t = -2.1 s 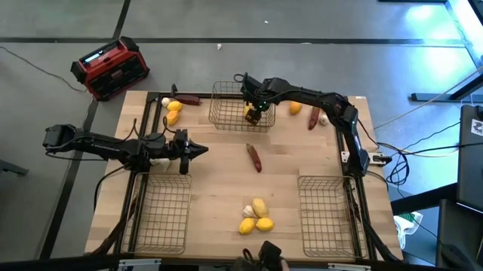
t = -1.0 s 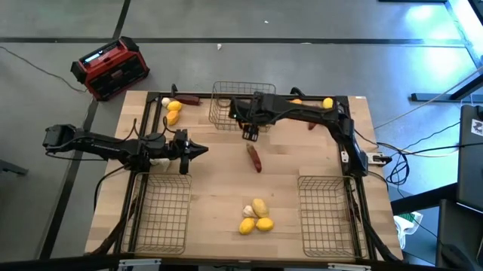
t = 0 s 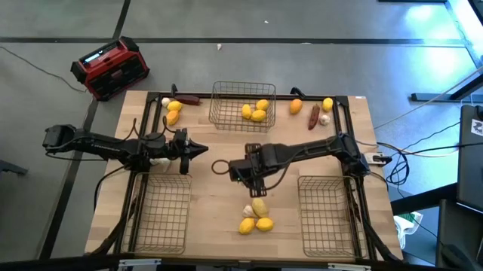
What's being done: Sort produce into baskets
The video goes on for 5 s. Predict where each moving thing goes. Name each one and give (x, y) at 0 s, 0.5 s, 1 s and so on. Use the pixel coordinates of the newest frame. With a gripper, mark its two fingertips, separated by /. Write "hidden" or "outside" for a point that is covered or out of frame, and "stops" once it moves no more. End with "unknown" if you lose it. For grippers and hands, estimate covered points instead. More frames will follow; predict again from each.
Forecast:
slim red chili pepper: hidden hidden (254, 157) hidden hidden (253, 158) (255, 157) (268, 158) (289, 175) (309, 193) (324, 204)
robot's right gripper: (250, 178)/(249, 166) (262, 170)/(262, 159) (262, 157)/(266, 148) (252, 160)/(259, 153) (251, 161)/(258, 154) (252, 161)/(255, 157) (252, 162)/(254, 158) (270, 162)/(272, 159) (288, 179)/(291, 175) (312, 205)/(315, 202) (322, 205)/(327, 202)

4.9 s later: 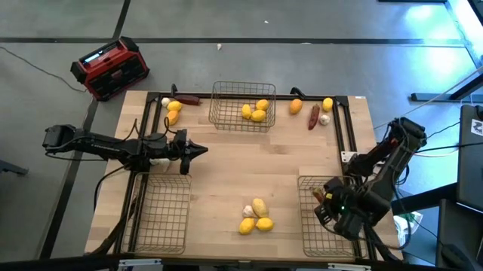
robot's right gripper: (322, 205)/(326, 203) (324, 207)/(328, 205) (319, 210)/(323, 207) (319, 212)/(327, 208) (318, 211)/(328, 205) (301, 181)/(312, 174) (304, 146)/(316, 142) (304, 133)/(315, 130) (306, 129)/(317, 128) (307, 122)/(317, 122) (307, 122)/(318, 122)

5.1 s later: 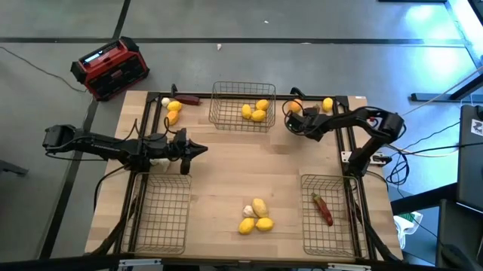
thick red chili pepper: (314, 117) (313, 116) (311, 117) (309, 117) (306, 114) (308, 132) (314, 162) (326, 197) (322, 206) (319, 211) (317, 216)
robot's right gripper: (307, 122)/(318, 122) (309, 122)/(314, 122) (307, 123)/(312, 123) (306, 123)/(311, 121) (306, 119)/(311, 116) (309, 140)/(314, 137) (316, 173)/(321, 169) (332, 207)/(337, 205) (326, 217)/(330, 214) (323, 219)/(328, 216) (322, 222)/(331, 217)

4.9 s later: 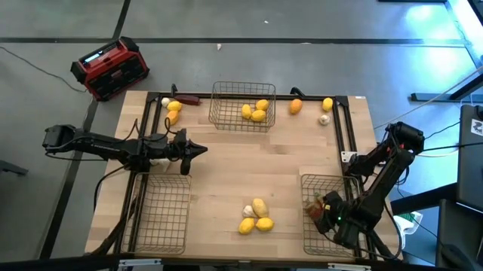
pale yellow potato: (260, 208) (260, 208) (260, 208) (260, 208) (260, 208) (260, 208) (259, 206) (263, 205) (266, 203) (263, 192) hidden
robot's right gripper: (322, 220)/(330, 216) (322, 224)/(331, 219) (315, 213)/(324, 207) (289, 195)/(296, 187) (261, 199)/(270, 186) (256, 210)/(265, 197) (256, 213)/(266, 199) (259, 206)/(269, 193) (264, 198)/(270, 189) (260, 185)/(266, 175) (258, 146)/(263, 135)

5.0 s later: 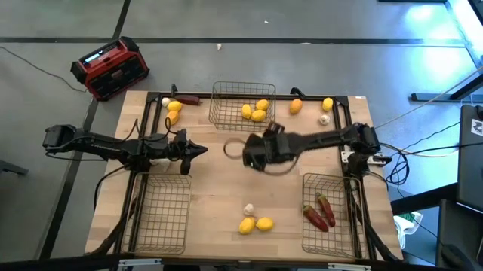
robot's left gripper: (208, 150)/(208, 150) (208, 150)/(208, 150) (208, 150)/(208, 150) (207, 150)/(207, 151) (207, 150)/(207, 151) (207, 150)/(207, 151) (207, 150)/(207, 151) (207, 150)/(207, 151) (207, 150)/(207, 151) (207, 142)/(208, 151) (183, 138)/(184, 146)
robot's right gripper: (258, 146)/(263, 135) (256, 110)/(263, 101) (254, 98)/(262, 91) (253, 107)/(260, 100) (253, 107)/(261, 101) (254, 106)/(262, 99) (250, 106)/(258, 100) (246, 110)/(258, 101) (241, 102)/(254, 88) (245, 127)/(258, 108) (260, 136)/(277, 121)

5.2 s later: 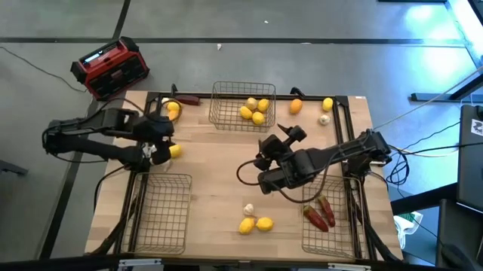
robot's left gripper: (172, 137)/(174, 145) (164, 140)/(166, 147) (158, 142)/(160, 148) (158, 142)/(160, 149) (159, 144)/(161, 150) (159, 145)/(160, 152) (157, 144)/(159, 151) (156, 145)/(157, 151) (163, 142)/(164, 148) (170, 142)/(171, 148) (170, 139)/(171, 146)

